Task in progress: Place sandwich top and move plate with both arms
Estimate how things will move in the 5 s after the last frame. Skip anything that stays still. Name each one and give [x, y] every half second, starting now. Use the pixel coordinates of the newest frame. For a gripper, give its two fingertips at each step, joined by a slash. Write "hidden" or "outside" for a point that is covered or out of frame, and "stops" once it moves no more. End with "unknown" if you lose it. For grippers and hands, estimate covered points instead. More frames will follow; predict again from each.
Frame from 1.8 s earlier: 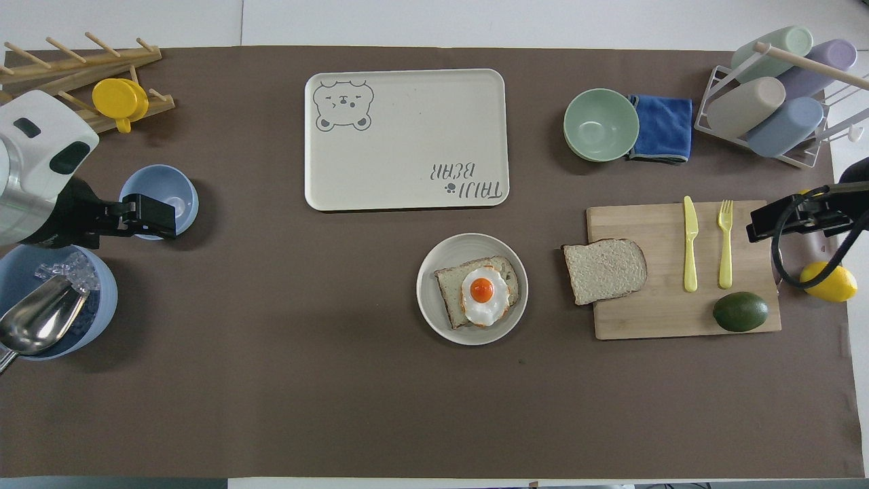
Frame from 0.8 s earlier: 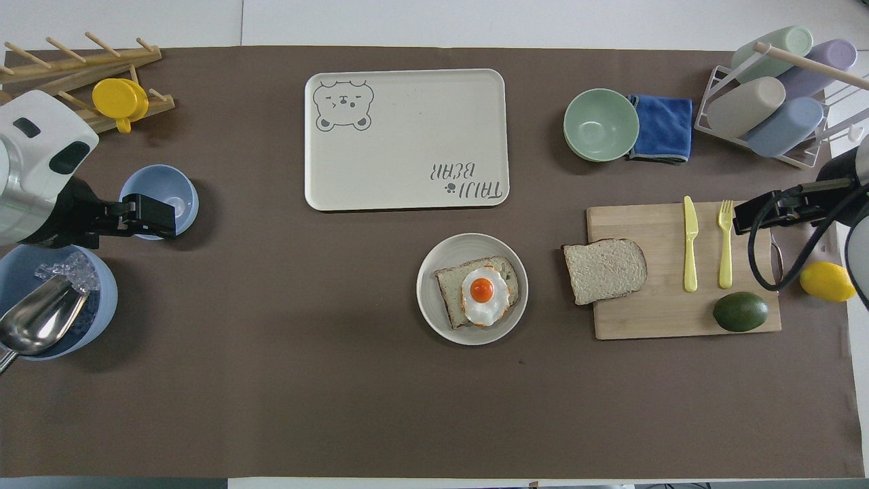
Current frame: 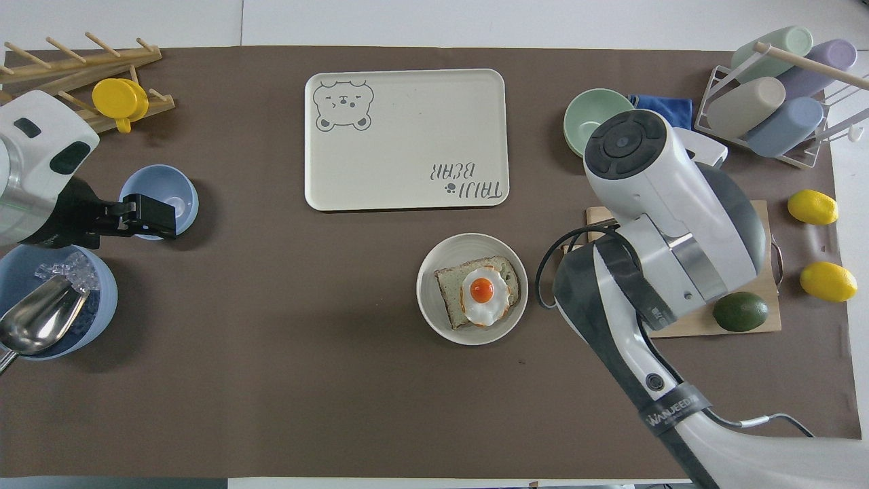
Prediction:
plain bread slice: hidden [604, 270] [604, 270] [604, 270] [604, 270] [605, 270] [606, 270] [607, 270] [607, 270] [617, 269] [621, 267]
robot's right gripper: [708, 234]/[644, 247] [725, 237]/[661, 248] [715, 240]/[652, 251] [641, 252]/[593, 265] [609, 240]/[560, 251] [583, 256]/[537, 264] [603, 271]/[557, 277] [609, 271]/[564, 278] [612, 275]/[567, 282] [610, 281]/[585, 285] [619, 273]/[611, 274]

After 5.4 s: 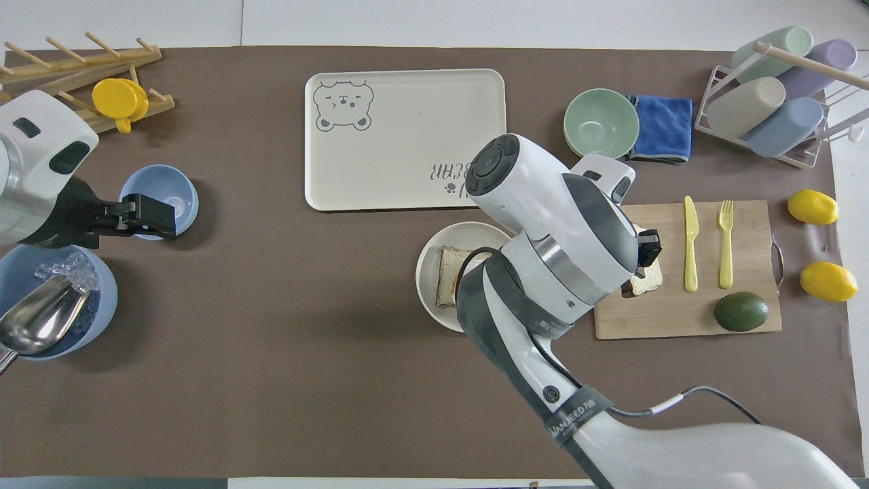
plain bread slice: [625, 265] [545, 296] [489, 279] [470, 286] [480, 291] [478, 284] [475, 279] stops
robot's left gripper: [168, 229]/[96, 239] [168, 229]/[95, 239] [156, 228]/[84, 239] [158, 225]/[91, 241] [186, 235]/[128, 250] [181, 245]/[131, 255] [183, 248]/[134, 257] [186, 248]/[137, 257] [192, 248]/[143, 256] [260, 239]/[211, 246] [366, 239]/[318, 245]
robot's right gripper: [639, 270]/[632, 272] [561, 320]/[554, 322] [509, 297]/[503, 299] [484, 298]/[479, 299] [498, 304]/[493, 304] [484, 299]/[478, 300] [477, 291]/[467, 291] [479, 288]/[432, 286] [492, 262]/[439, 257] [612, 209]/[549, 207] [737, 215]/[666, 216]

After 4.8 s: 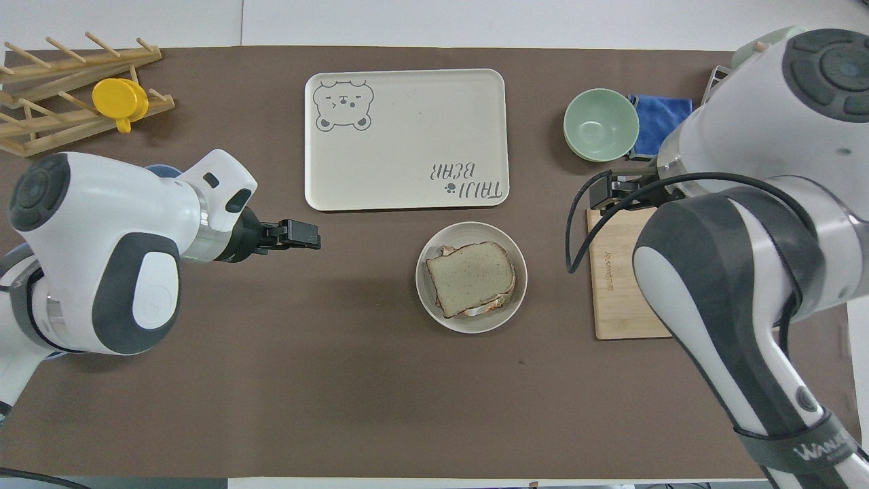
plain bread slice: [470, 277] [470, 277] [470, 277] [470, 277] [465, 277] [468, 279] [464, 273] [457, 263] [435, 224] [396, 163] [394, 136]
round white plate: [471, 277] [471, 277] [471, 277] [471, 277] [471, 277] [469, 275] [465, 270] [458, 262] [437, 224] [404, 164] [402, 137]
bread slice with fried egg: [475, 280] [475, 280] [475, 280] [475, 280] [475, 280] [473, 279] [469, 274] [462, 266] [442, 228] [408, 168] [405, 141]
robot's left gripper: [314, 239]/[266, 245] [399, 248]/[353, 252] [427, 258]/[383, 260] [432, 263]/[392, 265] [425, 264]/[403, 265] [419, 265]/[412, 265] [416, 265]/[414, 266] [407, 262]/[405, 262] [385, 228]/[383, 229] [350, 175]/[348, 176] [348, 151]/[347, 152]
robot's right gripper: [672, 209]/[605, 208] [778, 227]/[705, 230] [819, 235]/[746, 245] [847, 233]/[773, 237] [852, 220]/[778, 223] [854, 223]/[779, 225] [851, 222]/[776, 225] [851, 224]/[776, 227] [846, 225]/[771, 229] [863, 229]/[786, 232] [865, 229]/[788, 231]

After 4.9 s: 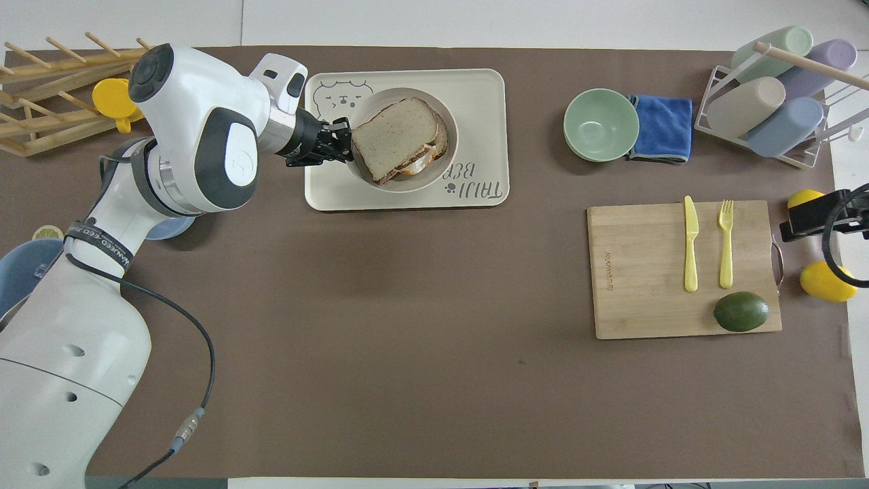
plain bread slice: [394, 139] [395, 125] [401, 128] [408, 131] stops
robot's left gripper: [349, 153]/[347, 154] [351, 142]/[349, 143] [359, 141]/[357, 142] [367, 141]/[353, 150] [370, 139]/[331, 159] [364, 145]/[324, 163] [328, 147]/[283, 163] [253, 158]/[196, 171] [180, 194]/[112, 202] [171, 264]/[102, 268] [142, 252]/[66, 254]
robot's right gripper: [865, 229]/[788, 231] outside/[794, 231] outside/[793, 231] outside/[793, 231] outside/[792, 231] [868, 229]/[792, 231] [868, 229]/[792, 231] [868, 229]/[791, 232] [868, 229]/[791, 232] outside/[793, 232] outside/[809, 230]

